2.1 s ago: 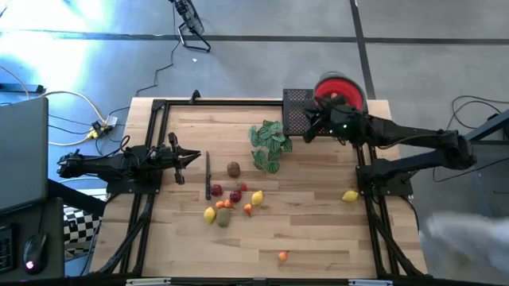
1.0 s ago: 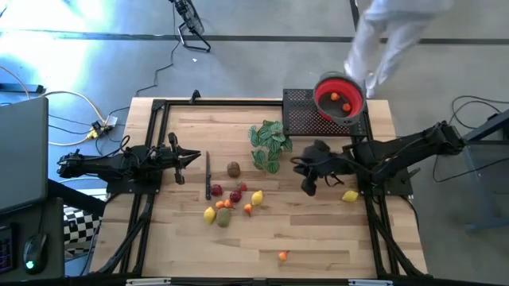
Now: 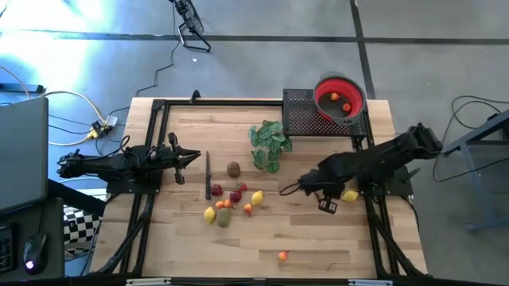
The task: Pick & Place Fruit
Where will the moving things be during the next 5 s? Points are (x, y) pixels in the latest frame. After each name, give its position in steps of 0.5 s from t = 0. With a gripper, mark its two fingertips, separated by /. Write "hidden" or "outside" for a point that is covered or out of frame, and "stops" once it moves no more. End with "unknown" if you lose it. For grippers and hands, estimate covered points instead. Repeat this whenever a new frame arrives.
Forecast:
robot's right gripper: (335, 191)/(336, 191) (340, 193)/(340, 191) (343, 204)/(342, 188) (348, 206)/(349, 189) (340, 209)/(343, 193) (339, 206)/(343, 190) (339, 204)/(342, 188) (338, 202)/(342, 186) (343, 205)/(346, 189) (351, 205)/(353, 190) (351, 205)/(353, 190)

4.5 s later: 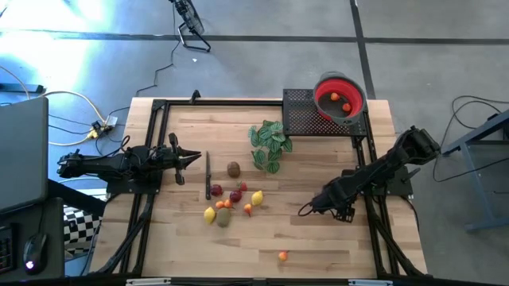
robot's right gripper: (351, 205)/(353, 190) (351, 205)/(353, 190) (348, 203)/(351, 188) (348, 203)/(351, 188) (349, 202)/(351, 190) (349, 201)/(351, 191) (349, 203)/(351, 193) (346, 206)/(348, 196) (344, 208)/(347, 198) (335, 206)/(340, 197) (325, 199)/(329, 194)

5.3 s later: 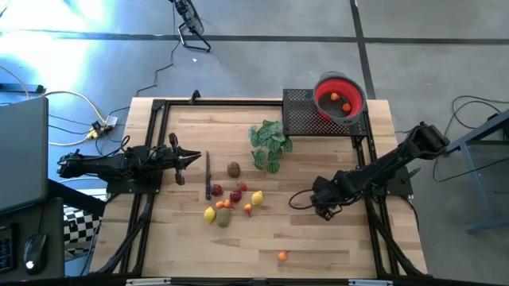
yellow lemon: hidden (336, 208) (336, 210) (335, 210) hidden hidden (330, 195) hidden hidden hidden hidden
robot's right gripper: (327, 199)/(328, 197) (325, 200)/(325, 200) (311, 195)/(311, 194) (326, 203)/(326, 203) (336, 210)/(339, 208) (336, 210)/(347, 199) (329, 202)/(344, 197) (318, 180)/(333, 184) (315, 171)/(329, 175) (312, 170)/(325, 174) (312, 164)/(324, 168)

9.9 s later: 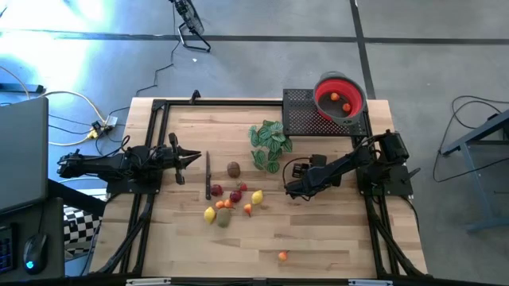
robot's right gripper: (308, 167)/(320, 170) (308, 167)/(320, 170) (309, 167)/(319, 169) (309, 167)/(319, 169) (309, 168)/(318, 170) (303, 162)/(312, 163) (304, 146)/(310, 146) (298, 156)/(298, 156) (295, 167)/(295, 166) (291, 170)/(293, 169) (287, 174)/(294, 167)

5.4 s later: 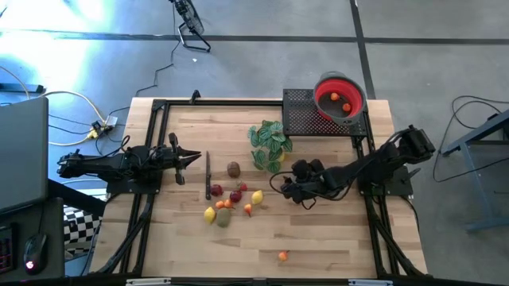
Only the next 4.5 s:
robot's right gripper: (284, 177)/(293, 169) (282, 176)/(291, 168) (279, 170)/(289, 163) (276, 164)/(286, 156) (276, 159)/(288, 151) (274, 158)/(286, 150) stops

